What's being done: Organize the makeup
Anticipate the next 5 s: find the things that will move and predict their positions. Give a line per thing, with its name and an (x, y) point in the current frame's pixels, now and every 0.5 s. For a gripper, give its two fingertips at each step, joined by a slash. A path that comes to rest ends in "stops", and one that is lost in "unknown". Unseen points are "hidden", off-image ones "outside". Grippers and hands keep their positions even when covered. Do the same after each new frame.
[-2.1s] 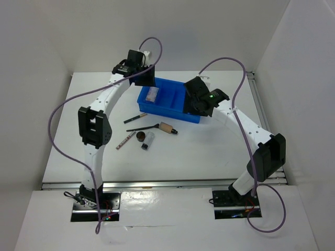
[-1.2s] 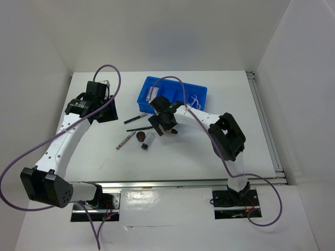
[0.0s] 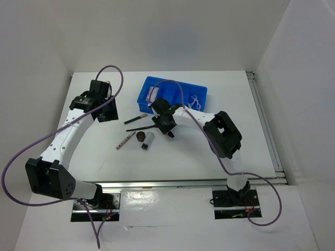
beige foundation bottle with black cap: (167, 130) (170, 106) (173, 91) (166, 92) (167, 98) stops
clear bottle with black cap: (148, 141) (148, 141) (148, 141) (148, 141) (148, 141) (148, 141) (148, 140) (150, 140) (156, 120) (165, 94) (167, 92)
robot's right gripper: (165, 132)/(169, 129) (166, 105)/(171, 103) (169, 88)/(175, 89) (163, 90)/(168, 91) (158, 86)/(168, 90) (141, 124)/(156, 124) (143, 140)/(156, 139) (146, 141)/(153, 141) (150, 131)/(157, 130) (164, 83)/(170, 85) (163, 91)/(172, 93)

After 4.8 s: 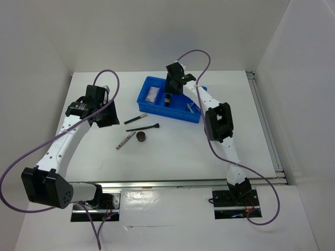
clear bottle with black cap: (169, 91) (163, 95) (163, 95) (163, 95) (163, 95) hidden (163, 95) stops
small round dark brown jar: (141, 136) (141, 136) (141, 136) (141, 136) (141, 136) (149, 115) (166, 90) (162, 100) hidden (162, 100) (162, 100)
robot's left gripper: (111, 124)/(119, 122) (111, 124)/(119, 123) (109, 125)/(117, 123) (100, 126)/(108, 124) (99, 127)/(107, 124) (100, 127)/(108, 124) (101, 127)/(108, 125) (101, 127)/(109, 125) (101, 128)/(109, 125) (97, 128)/(106, 125) (94, 127)/(103, 123)
robot's right gripper: (166, 92)/(172, 93) (161, 89)/(170, 91) (133, 118)/(148, 114) (134, 138)/(148, 132) (137, 136)/(144, 133) (143, 118)/(151, 116) (163, 87)/(171, 88) (157, 93)/(170, 93) (142, 113)/(146, 113) (123, 138)/(135, 136) (128, 135)/(136, 135)

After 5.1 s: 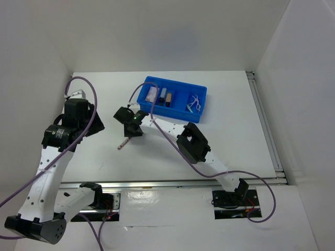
slim patterned lip gloss tube: (127, 140) (148, 149) (172, 105) (184, 85) (181, 95) (176, 100) stops
black makeup brush: hidden hidden (143, 127) (143, 127) (143, 127) (143, 127) (143, 127) (143, 128) (145, 131) (150, 129) (173, 84)
robot's left gripper: (93, 127)/(102, 123) (92, 127)/(101, 123) (92, 128)/(101, 124) (102, 144)/(111, 141) (101, 142)/(114, 137) (97, 138)/(112, 132) (91, 140)/(106, 132) stops
robot's right gripper: (130, 136)/(136, 135) (147, 144)/(148, 144) (172, 97)/(173, 98) (186, 78)/(187, 78) (178, 85)/(187, 87) (157, 89)/(161, 89) (135, 122)/(145, 116) (137, 131)/(145, 124) (146, 137)/(147, 136) (152, 133)/(152, 132) (172, 87)/(173, 87)

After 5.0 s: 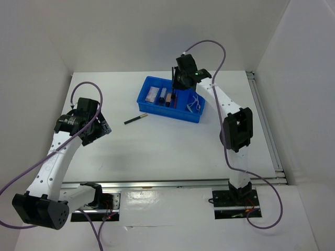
black makeup brush: (173, 83) (176, 91) (177, 95) (178, 96) (178, 96) (178, 96) (177, 95) (178, 95) (179, 96) (181, 100) (181, 101)
robot's left gripper: (92, 140)/(107, 132) (93, 139)/(108, 131) (102, 128)/(117, 122) (123, 117)/(132, 115) (126, 115)/(134, 114) (125, 111)/(133, 110) (123, 112)/(132, 111) (123, 112)/(132, 111) (122, 112)/(133, 111) (123, 112)/(133, 111) (124, 118)/(136, 118)
robot's right gripper: (173, 87)/(173, 88) (176, 95)/(177, 95) (174, 93)/(183, 97) (184, 79)/(191, 82) (177, 89)/(181, 90) (176, 95)/(181, 95) (177, 99)/(178, 99) (177, 100)/(178, 100) (177, 98)/(180, 98) (180, 80)/(186, 81) (182, 84)/(188, 85)

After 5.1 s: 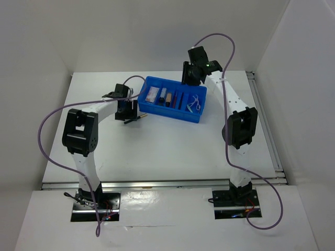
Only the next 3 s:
dark makeup pencil with gold cap: (136, 119) (132, 119) (144, 109) (159, 98) (182, 96) (185, 100) (185, 102)
robot's left gripper: (125, 120)/(136, 120) (128, 120)/(133, 120) (132, 131)/(133, 131) (160, 100)/(162, 100) (181, 98)/(182, 98) (177, 96)/(190, 96) (147, 88)/(164, 89)
robot's right gripper: (182, 84)/(188, 85) (183, 85)/(189, 86) (184, 87)/(190, 88) (197, 95)/(203, 96) (217, 99)/(223, 101) (216, 99)/(232, 105) (215, 107)/(231, 116)

